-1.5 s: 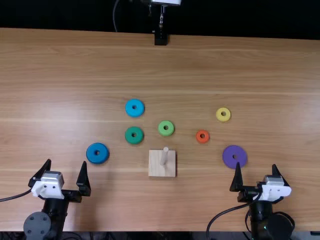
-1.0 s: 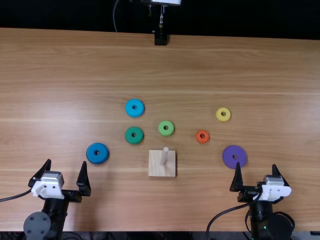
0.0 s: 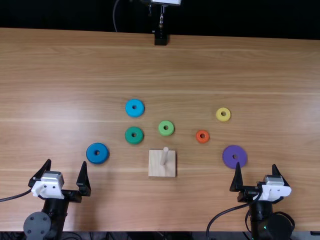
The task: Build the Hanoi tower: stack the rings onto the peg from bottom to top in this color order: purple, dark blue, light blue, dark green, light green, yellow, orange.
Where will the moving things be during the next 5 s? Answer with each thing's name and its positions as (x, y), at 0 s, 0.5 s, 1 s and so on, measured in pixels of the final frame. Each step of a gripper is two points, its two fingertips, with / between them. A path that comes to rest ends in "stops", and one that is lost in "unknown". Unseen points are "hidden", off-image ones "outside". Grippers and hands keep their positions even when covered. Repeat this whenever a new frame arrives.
purple ring: (234, 157) (234, 157) (234, 157) (234, 157) (234, 157) (234, 157) (234, 157) (234, 157) (234, 156) (233, 154) (223, 151)
robot's right gripper: (239, 162)/(273, 164) (240, 163)/(275, 164) (254, 152)/(294, 154) (250, 134)/(287, 135) (232, 138)/(264, 138) (224, 146)/(253, 145) (221, 149)/(249, 149) (218, 151)/(246, 150) (218, 152)/(246, 152) (219, 149)/(242, 149) (207, 144)/(232, 140)

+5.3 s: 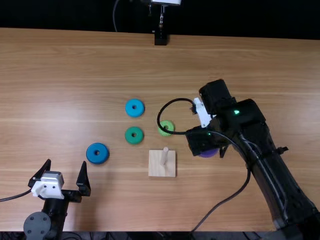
purple ring: (207, 145) hidden hidden hidden hidden (169, 146) (167, 148) (166, 149) stops
robot's right gripper: (190, 145)/(215, 136) (176, 146)/(201, 132) (163, 155)/(187, 137) (156, 146)/(181, 131) (154, 148)/(178, 133) (152, 149)/(176, 134) (149, 151)/(173, 136) (149, 152)/(173, 136) (150, 153)/(174, 137) (150, 154)/(174, 138) (149, 154)/(172, 139)

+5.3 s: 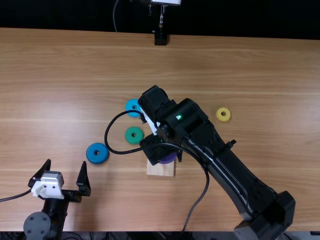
purple ring: (165, 151) (164, 155) (163, 158) (162, 161) stops
robot's left gripper: (52, 159)/(85, 162) (52, 159)/(85, 162) (52, 159)/(85, 162) (52, 159)/(85, 162) (51, 159)/(85, 162) (51, 159)/(85, 162) (52, 159)/(85, 162) (52, 159)/(85, 162) (52, 159)/(85, 162) (52, 159)/(85, 162) (42, 153)/(78, 156)
robot's right gripper: (148, 155)/(172, 140) (147, 156)/(173, 138) (130, 131)/(157, 114) (179, 91)/(214, 80) (232, 120)/(270, 116) (237, 156)/(272, 156) (233, 161)/(267, 160) (231, 163)/(264, 162) stops

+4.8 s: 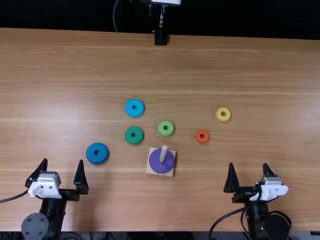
robot's left gripper: (48, 158)/(82, 160) (35, 135)/(74, 138) (48, 132)/(82, 131) (75, 144)/(106, 146) (75, 146)/(105, 153) (83, 144)/(111, 152) (83, 147)/(111, 156) (83, 149)/(111, 157) (87, 150)/(107, 156) (90, 149)/(111, 156) (88, 143)/(110, 151)

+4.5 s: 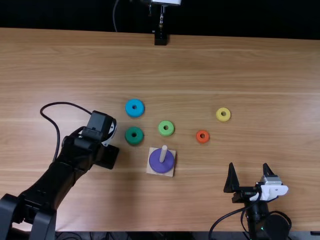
dark blue ring: hidden hidden (122, 140) (130, 136) hidden hidden hidden hidden hidden hidden (158, 155)
robot's left gripper: (89, 150)/(110, 157) (88, 144)/(110, 152) (103, 132)/(127, 140) (124, 128)/(149, 137) (139, 133)/(163, 142) (146, 138)/(170, 148) (153, 137)/(177, 147) (154, 136)/(178, 146) (152, 139)/(176, 148) (154, 140)/(178, 150) (147, 150)/(170, 159)

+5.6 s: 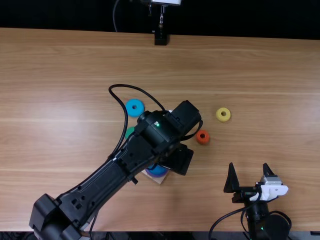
robot's left gripper: (152, 156)/(181, 166) (135, 127)/(168, 132) (110, 104)/(144, 106) (116, 96)/(144, 109) (118, 96)/(144, 108) (120, 94)/(146, 107) (120, 98)/(145, 110) (120, 98)/(145, 110) (120, 98)/(145, 110) (120, 99)/(145, 112) (122, 107)/(138, 116)

